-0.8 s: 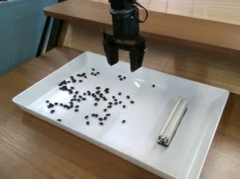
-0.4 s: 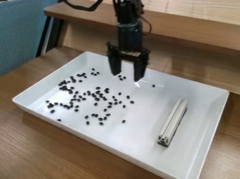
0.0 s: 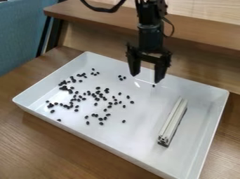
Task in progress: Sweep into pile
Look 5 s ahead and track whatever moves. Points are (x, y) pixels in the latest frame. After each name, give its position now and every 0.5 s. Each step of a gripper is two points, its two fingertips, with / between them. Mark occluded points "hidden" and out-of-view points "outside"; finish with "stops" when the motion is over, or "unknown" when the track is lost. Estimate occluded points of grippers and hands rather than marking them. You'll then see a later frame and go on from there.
silver aluminum bar: (173, 121) (173, 121) (173, 121) (173, 121) (172, 121) (170, 119) (168, 118) (147, 106) (124, 100) (101, 94) (85, 91)
black beans: (88, 96) (88, 96) (88, 96) (88, 96) (88, 96) (88, 96) (88, 96) (88, 96) (85, 95) (82, 94) (78, 94)
black robot gripper: (134, 76)/(157, 83) (143, 95)/(168, 102) (153, 107)/(180, 116) (163, 111)/(191, 120) (162, 114)/(187, 124) (161, 116)/(180, 125) (160, 118)/(174, 126) (140, 106)/(153, 113) (118, 100)/(131, 106) (97, 94)/(108, 100) (80, 90)/(93, 96)

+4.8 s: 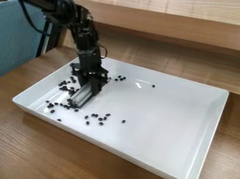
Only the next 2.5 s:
silver aluminum bar: (87, 91) (81, 91) (74, 91) (70, 91) (73, 93) (73, 92)
black beans: (80, 94) (76, 94) (72, 95) (69, 95) stops
black robot gripper: (84, 90)/(95, 96) (75, 91)/(89, 97) (67, 91)/(83, 99) (62, 91)/(80, 99) (69, 88)/(87, 95) (71, 74)/(91, 80)

